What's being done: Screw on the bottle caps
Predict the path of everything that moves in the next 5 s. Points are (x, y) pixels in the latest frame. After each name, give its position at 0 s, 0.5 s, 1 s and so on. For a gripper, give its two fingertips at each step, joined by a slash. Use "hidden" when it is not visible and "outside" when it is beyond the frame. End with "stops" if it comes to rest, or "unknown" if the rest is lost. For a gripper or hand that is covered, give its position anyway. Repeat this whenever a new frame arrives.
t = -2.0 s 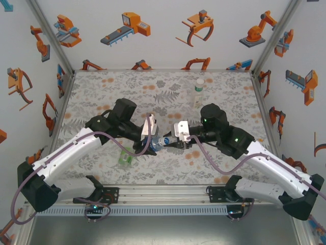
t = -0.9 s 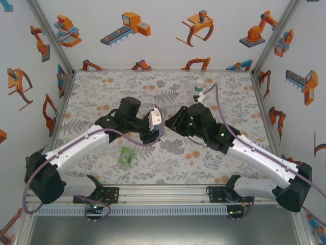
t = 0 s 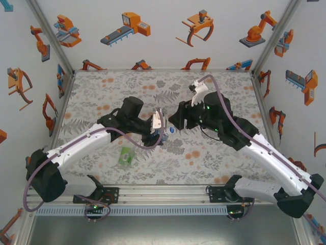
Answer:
blue and white bottle cap: (171, 130) (169, 132) (168, 135) (168, 133) (171, 129) (173, 125) (171, 129) (169, 133) (169, 133) (170, 129) (174, 122)
robot's left gripper: (168, 130)/(168, 141) (167, 135)/(164, 147) (167, 135)/(164, 147) (167, 133)/(165, 145) (167, 127)/(167, 138) (172, 124)/(172, 135) (170, 128)/(169, 140) (169, 132)/(166, 145) (169, 133)/(166, 146) (169, 128)/(168, 140) (172, 124)/(172, 136)
robot's right gripper: (171, 109)/(180, 106) (167, 138)/(168, 124) (164, 139)/(163, 129) (163, 130)/(165, 124) (172, 117)/(176, 120) (168, 111)/(177, 113) (170, 126)/(176, 114) (168, 138)/(168, 126) (164, 134)/(164, 126) (167, 121)/(171, 116) (178, 113)/(183, 115)

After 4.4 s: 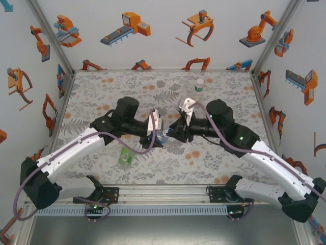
clear bottle with blue label: (155, 137) (158, 133) (159, 131) (158, 132) (151, 125) (146, 121) stops
blue and white bottle cap: (170, 131) (173, 123) (177, 128) (181, 153) (187, 153) hidden hidden hidden hidden hidden hidden
robot's left gripper: (168, 131)/(167, 143) (172, 124)/(172, 136) (174, 122)/(174, 134) (173, 127)/(172, 139) (159, 114)/(161, 125) (153, 112)/(157, 121) stops
robot's right gripper: (165, 127)/(168, 121) (177, 113)/(182, 115) (178, 104)/(185, 103) (172, 123)/(177, 113) (179, 122)/(185, 118) (187, 137)/(192, 138) (187, 140)/(194, 141) (186, 142)/(194, 143) (186, 140)/(193, 141) (186, 141)/(194, 141) (186, 140)/(191, 141)

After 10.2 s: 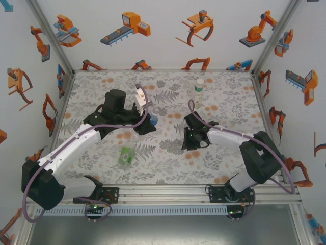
clear bottle with blue label: (147, 122) (147, 122) (148, 122) (148, 122) (147, 123) (146, 124) (147, 124) (147, 124) (147, 126) (147, 132) (147, 137)
blue and white bottle cap: (184, 149) (178, 148) (180, 147) (181, 146) (180, 146) (179, 148) (179, 148) (180, 149) (180, 148) hidden (171, 129)
robot's left gripper: (154, 113)/(159, 122) (155, 114)/(159, 122) (155, 113)/(159, 121) (155, 113)/(160, 121) (154, 115)/(158, 123) (153, 117)/(158, 125) (153, 116)/(158, 124) (154, 116)/(159, 124) (154, 118)/(158, 126) (158, 126)/(160, 137) (161, 128)/(161, 141)
robot's right gripper: (183, 140)/(186, 141) (178, 139)/(181, 141) (184, 141)/(189, 143) (181, 135)/(187, 135) (175, 137)/(182, 136) (173, 139)/(179, 138) (173, 140)/(179, 139) (174, 141)/(180, 140) (173, 134)/(179, 132) (169, 120)/(174, 117) (162, 130)/(164, 123)

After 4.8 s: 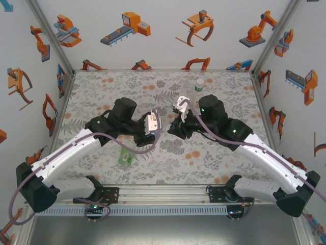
clear bottle with blue label: (147, 136) (148, 138) (148, 140) (148, 141) (149, 140) (150, 138) (151, 139) (152, 140) stops
blue and white bottle cap: (172, 128) (169, 131) (166, 133) (164, 135) (165, 132) (166, 130) (167, 131) (168, 133) stops
robot's left gripper: (160, 127)/(161, 139) (161, 130)/(161, 143) (162, 131)/(161, 144) (161, 134)/(160, 147) (160, 135)/(160, 147) (160, 128)/(162, 140) (162, 126)/(163, 138) (166, 127)/(166, 140) (165, 133)/(165, 145) stops
robot's right gripper: (165, 125)/(167, 119) (160, 132)/(161, 125) (159, 134)/(160, 126) (158, 140)/(157, 132) (157, 140)/(157, 132) (163, 121)/(167, 122) (166, 118)/(171, 122) (167, 111)/(177, 110) (165, 137)/(167, 123) (163, 140)/(163, 129) (161, 137)/(161, 130)

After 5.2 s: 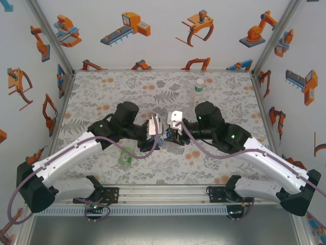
robot's left gripper: (165, 133)/(165, 146) (165, 131)/(165, 143) (165, 131)/(165, 143) (168, 131)/(168, 143) (168, 131)/(168, 143) (167, 133)/(167, 145) (167, 134)/(166, 146) (167, 134)/(166, 147) (165, 130)/(166, 142) (167, 128)/(168, 140) (168, 131)/(167, 144)
robot's right gripper: (161, 136)/(162, 128) (167, 122)/(171, 124) (170, 123)/(174, 126) (167, 120)/(174, 125) (167, 114)/(178, 114) (165, 134)/(168, 122) (165, 139)/(165, 128) (163, 136)/(163, 129) (167, 122)/(172, 122) (168, 117)/(176, 120) (168, 117)/(178, 109)

